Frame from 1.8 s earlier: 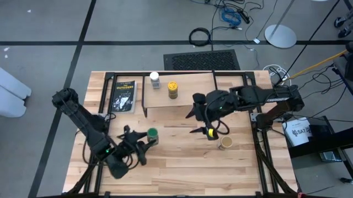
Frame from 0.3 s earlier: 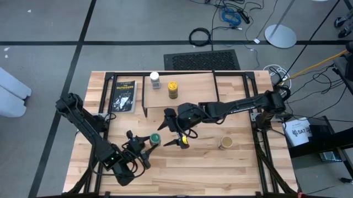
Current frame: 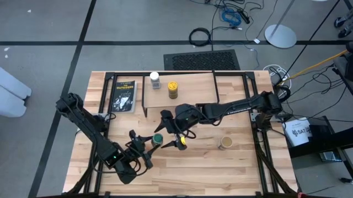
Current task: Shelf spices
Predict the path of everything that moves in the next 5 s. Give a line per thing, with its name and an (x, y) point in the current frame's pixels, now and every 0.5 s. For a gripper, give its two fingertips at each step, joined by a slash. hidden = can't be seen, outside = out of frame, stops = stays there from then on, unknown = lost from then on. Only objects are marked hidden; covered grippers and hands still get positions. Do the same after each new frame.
robot's left gripper: (156, 137)/(160, 145) (156, 138)/(160, 146) (157, 137)/(161, 145) (157, 138)/(161, 145) (157, 136)/(162, 145) (151, 133)/(157, 146) (141, 123)/(148, 137) (140, 120)/(146, 134) stops
robot's right gripper: (161, 147)/(155, 132) (161, 147)/(155, 133) (160, 146)/(154, 135) (159, 144)/(155, 136) (159, 144)/(156, 136) (159, 144)/(156, 136) (156, 146)/(153, 138) (153, 146)/(150, 139) stops

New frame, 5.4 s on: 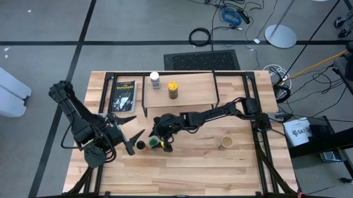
yellow-lidded spice jar: (173, 90) (173, 90) (173, 90) (173, 90) (173, 90) (173, 90) (173, 90) (173, 90) (173, 90) (172, 94) (172, 98)
robot's left gripper: (137, 116)/(145, 130) (132, 94)/(141, 108) (145, 75)/(152, 89) (164, 69)/(168, 82) (170, 72)/(171, 85) (173, 80)/(173, 91) (174, 80)/(175, 92) (174, 82)/(175, 91) (174, 83)/(174, 91) (173, 85)/(173, 94) (173, 90)/(172, 100)
robot's right gripper: (151, 146)/(148, 136) (167, 131)/(164, 118) (192, 127)/(189, 114) (200, 108)/(199, 95) (208, 89)/(210, 76) (208, 91)/(209, 78) (208, 91)/(209, 78) (208, 91)/(208, 77) (205, 91)/(205, 78) (192, 93)/(193, 81) (187, 101)/(187, 86)

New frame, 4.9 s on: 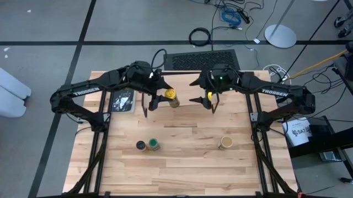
yellow-lidded spice jar: (172, 98) (173, 98) (174, 98) (175, 99) (176, 100) (176, 100) (176, 101) (182, 108) (192, 120) (202, 131) (207, 136)
robot's left gripper: (173, 90)/(172, 99) (174, 91)/(173, 100) (174, 91)/(174, 100) (176, 91)/(175, 100) (176, 92)/(176, 101) (176, 91)/(176, 101) (177, 88)/(177, 101) (170, 80)/(170, 96) (165, 86)/(165, 103) (166, 94)/(166, 111) (176, 100)/(176, 117)
robot's right gripper: (189, 100)/(189, 86) (180, 105)/(179, 91) (178, 107)/(177, 93) (174, 107)/(172, 93) (173, 106)/(172, 95) (173, 105)/(172, 97) (173, 106)/(172, 98) (182, 107)/(181, 100) (202, 126)/(199, 118) (206, 140)/(205, 132) (203, 142)/(204, 134)

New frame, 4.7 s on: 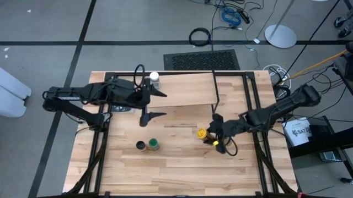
robot's left gripper: (167, 96)/(167, 113) (185, 105)/(185, 122) (197, 118)/(197, 133) (202, 123)/(200, 138) (205, 124)/(203, 139) (207, 125)/(205, 139) (208, 126)/(206, 139) stops

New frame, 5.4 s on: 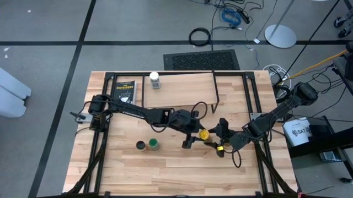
yellow-lidded spice jar: (206, 136) (202, 137) (199, 138) (195, 136) (194, 135) (193, 134) (194, 134) (195, 135) stops
robot's left gripper: (206, 131)/(204, 140) (202, 133)/(200, 142) (199, 131)/(197, 140) (196, 130)/(194, 138) (195, 129)/(193, 138) (194, 127)/(192, 136) (196, 128)/(193, 138) stops
robot's right gripper: (204, 142)/(206, 132) (206, 142)/(208, 130) (204, 140)/(207, 127) (199, 140)/(201, 127) (197, 138)/(200, 125) (199, 136)/(203, 123) (195, 139)/(199, 126) (194, 138)/(197, 129) (194, 138)/(196, 130) stops

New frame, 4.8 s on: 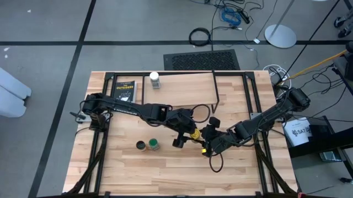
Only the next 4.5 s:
yellow-lidded spice jar: (196, 135) (199, 137) (205, 139) (208, 140) (207, 141) (206, 142) (206, 142) (206, 142) (206, 142) (210, 143)
robot's left gripper: (197, 129)/(193, 139) (196, 128)/(193, 139) (191, 124)/(188, 135) (188, 124)/(185, 136) (186, 126)/(184, 137) stops
robot's right gripper: (195, 139)/(197, 131) (199, 141)/(201, 133) (206, 145)/(208, 138) (208, 143)/(211, 136) (205, 144)/(208, 137) stops

